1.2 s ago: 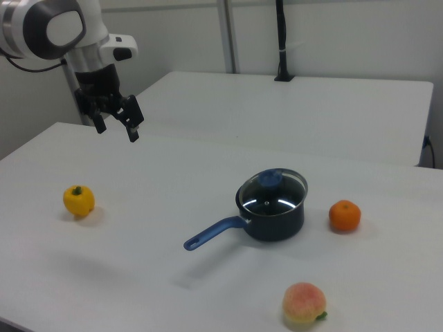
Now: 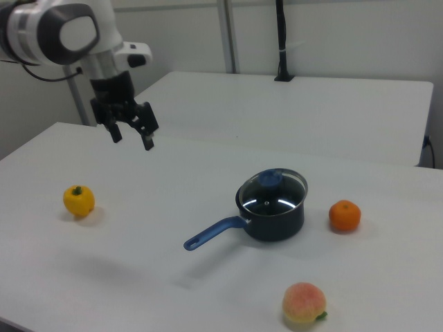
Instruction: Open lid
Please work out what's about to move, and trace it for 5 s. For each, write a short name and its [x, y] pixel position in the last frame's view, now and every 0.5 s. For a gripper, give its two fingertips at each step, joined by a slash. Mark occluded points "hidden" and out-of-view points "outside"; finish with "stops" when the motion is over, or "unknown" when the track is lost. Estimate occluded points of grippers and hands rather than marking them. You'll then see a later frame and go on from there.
glass lid with blue knob: [273, 192] [273, 192] [273, 192] [273, 192] [273, 192] [274, 192] [275, 193] [248, 188] [213, 182] [177, 175] [139, 206]
gripper: [148, 147]/[119, 141] [209, 152]/[183, 142] [258, 154]/[232, 143] [275, 163]/[250, 149] [280, 180]/[256, 165] [283, 187]/[259, 173] [281, 188]/[264, 179] [280, 186]/[264, 176] [259, 168]/[242, 159] [193, 165]/[173, 156] [133, 195]/[111, 187]

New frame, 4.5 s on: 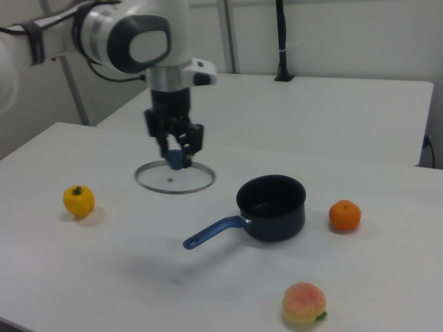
glass lid with blue knob: [175, 175] [136, 208] [105, 237] [114, 244] [124, 251] [130, 256] [130, 259] stops
gripper: [189, 166]/[169, 157] [131, 197]/[108, 190] [119, 231]/[95, 226] [128, 251]/[105, 247] [138, 246]/[117, 242] [138, 247]/[116, 243] [141, 243]/[110, 237] [132, 194]/[101, 187] [110, 142]/[82, 131] [110, 138]/[84, 126] [139, 126]/[109, 117]

